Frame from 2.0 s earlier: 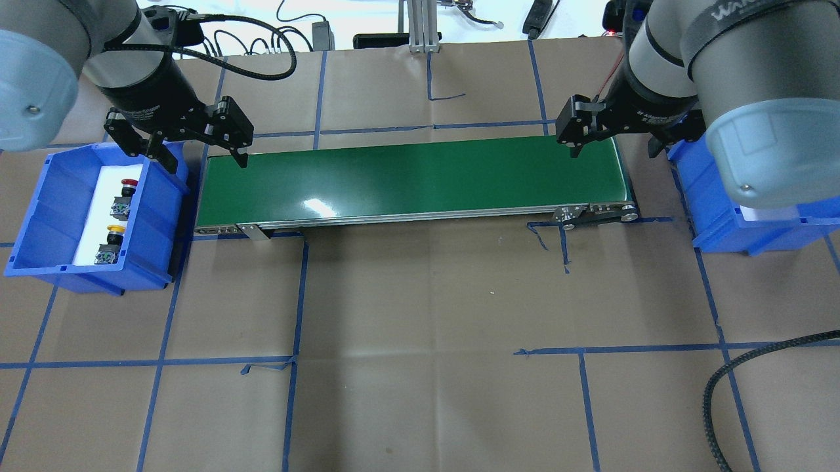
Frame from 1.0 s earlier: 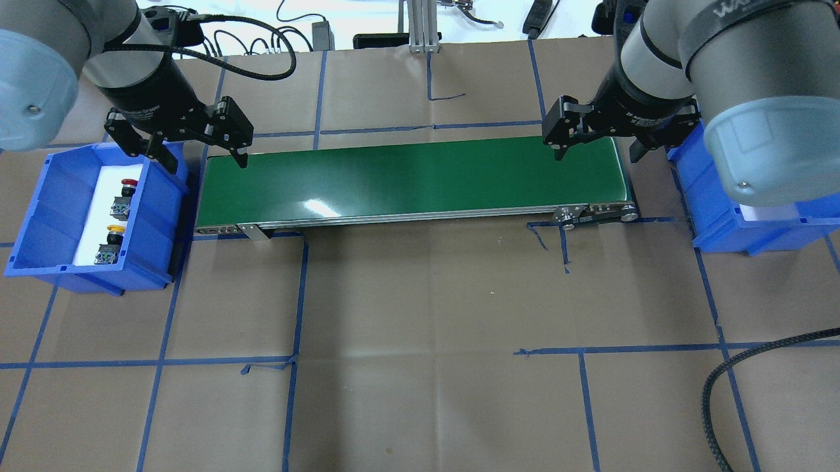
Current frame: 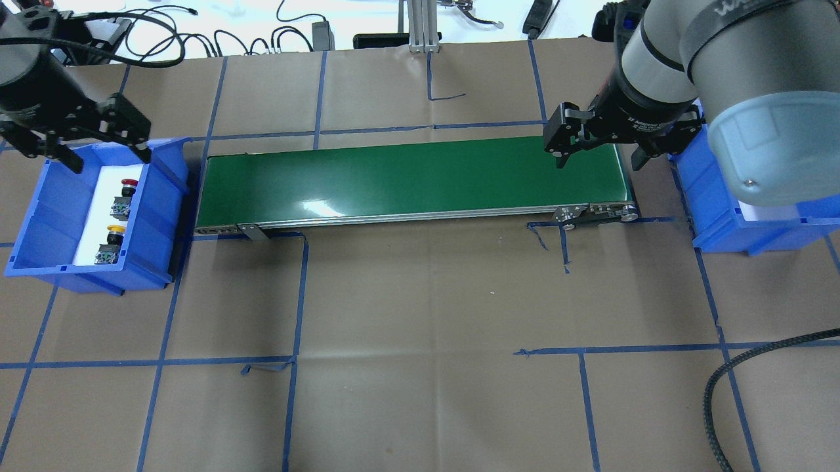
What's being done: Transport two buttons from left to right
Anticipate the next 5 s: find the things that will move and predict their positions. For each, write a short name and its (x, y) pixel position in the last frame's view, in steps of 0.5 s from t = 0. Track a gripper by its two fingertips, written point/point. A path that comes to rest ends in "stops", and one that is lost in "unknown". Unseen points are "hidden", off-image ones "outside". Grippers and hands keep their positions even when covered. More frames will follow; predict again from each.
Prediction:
yellow push button: (110, 244) (110, 244) (110, 244) (110, 244) (110, 244) (110, 244) (110, 244) (109, 244) (88, 223) (58, 199) (37, 158)
robot's left gripper: (96, 169)/(159, 160) outside/(50, 198) outside/(42, 222) (37, 241)/(86, 236) (67, 236)/(113, 237) (72, 247)/(116, 247) (87, 259)/(129, 260) (95, 259)/(124, 259) (84, 240)/(104, 240) (40, 213)/(62, 212) (18, 184)/(42, 181)

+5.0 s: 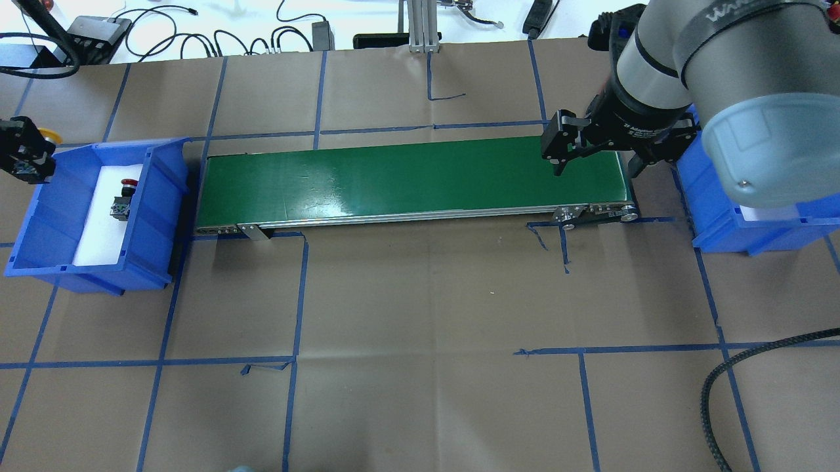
yellow push button: (35, 155) (144, 136) (221, 158) (241, 169) (258, 177) (271, 178) (283, 178) (294, 178) (301, 177) (311, 177) (323, 176)
robot's left gripper: (21, 181)/(45, 178) (122, 153)/(147, 148) (217, 175)/(239, 170) (242, 189)/(263, 187) (244, 189)/(266, 186) (209, 167)/(257, 159) (166, 133)/(222, 124) (99, 129)/(153, 122) (37, 154)/(87, 150) (57, 171)/(103, 168) (78, 185)/(122, 182)

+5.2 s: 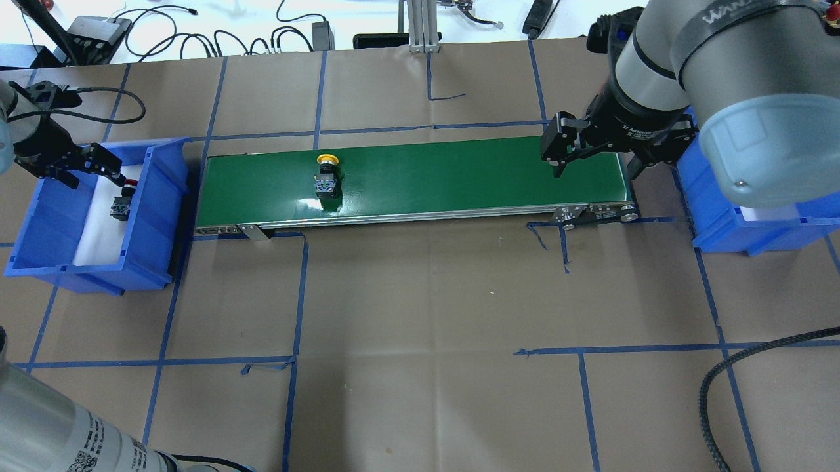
yellow push button: (327, 176) (340, 174) (351, 174) (365, 173) (375, 172) (388, 171) (401, 171) (414, 170) (427, 169) (439, 169) (451, 168)
red push button: (125, 199) (125, 199) (123, 199) (109, 184) (80, 166) (94, 153) (156, 146) (207, 148) (223, 166) (230, 175) (238, 177)
robot's left gripper: (87, 191)/(129, 189) (100, 203)/(141, 201) (113, 203)/(133, 202) (100, 188)/(119, 187) (59, 165)/(81, 164) (75, 153)/(97, 151) (155, 139)/(178, 135) (197, 154)/(219, 150) (214, 174)/(235, 170) (223, 182)/(243, 179) (219, 179)/(245, 175)

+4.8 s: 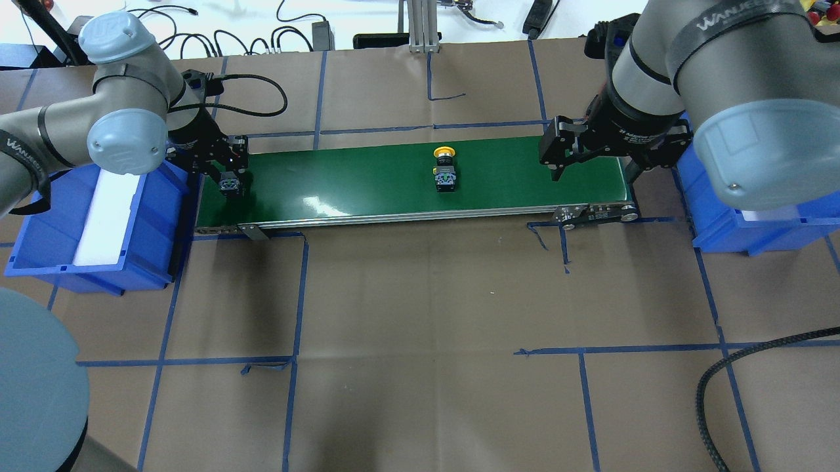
yellow push button: (445, 168) (458, 168) (469, 166) (482, 165) (495, 165) (503, 164) (517, 163) (532, 163) (544, 162) (579, 151) (655, 128)
red push button: (231, 176) (245, 178) (256, 177) (269, 177) (281, 176) (289, 176) (303, 175) (318, 174) (329, 173) (342, 173) (353, 172)
robot's left gripper: (223, 181)/(244, 178) (202, 168)/(246, 162) (180, 146)/(231, 139) (171, 153)/(231, 145) (182, 166)/(246, 159) (188, 172)/(250, 166) (187, 169)/(249, 163) stops
robot's right gripper: (559, 173)/(627, 175) (560, 173)/(628, 175) (559, 172)/(627, 175) (548, 153)/(612, 155) (534, 130)/(590, 133) (527, 122)/(579, 125) (513, 135)/(562, 140) (513, 159)/(560, 162) (531, 165)/(569, 166) (552, 153)/(573, 151) (620, 124)/(643, 121)

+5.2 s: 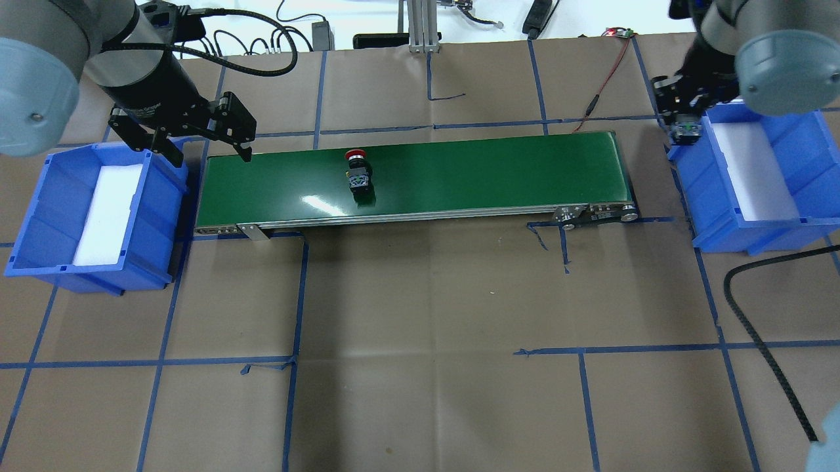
yellow push button: (682, 119) (780, 130) (780, 151) (767, 173) (755, 196) stops
red push button: (357, 172) (369, 171) (381, 170) (393, 169) (406, 168) (414, 168) (431, 166) (442, 165) (452, 165) (462, 164) (472, 164)
robot's right gripper: (671, 116)/(696, 113) (779, 126)/(804, 122) (760, 161)/(781, 157) (743, 187)/(762, 183) (742, 200)/(762, 197) (741, 204)/(773, 198) (753, 183)/(799, 175) (783, 128)/outside (710, 90)/(773, 87) (611, 93)/(674, 93) (583, 103)/(644, 103)

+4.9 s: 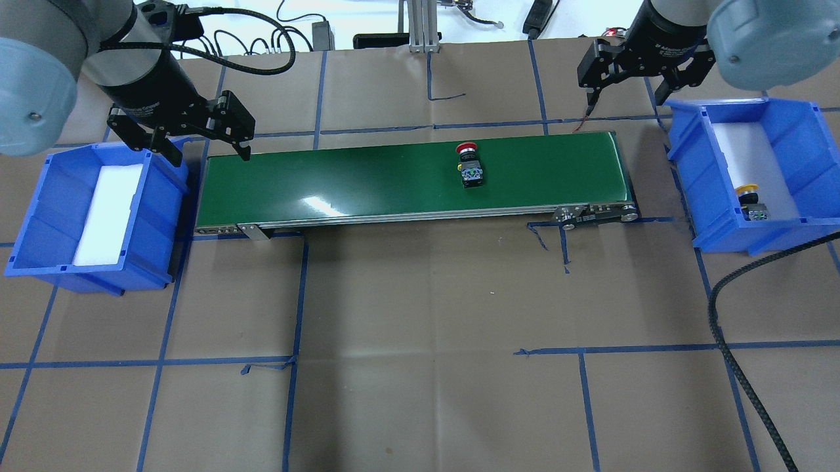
red push button: (470, 164) (480, 163) (490, 162) (501, 161) (518, 161) (527, 159) (541, 150) (616, 114) (713, 99) (766, 113) (760, 127)
robot's right gripper: (589, 100)/(651, 100) (558, 126)/(615, 127) (537, 126)/(589, 127) (509, 130)/(559, 132) (504, 149)/(551, 151) (507, 160)/(550, 161) (539, 147)/(562, 146) (639, 103)/(666, 102) (757, 87)/(787, 84) (751, 111)/(777, 107) (751, 135)/(775, 133)

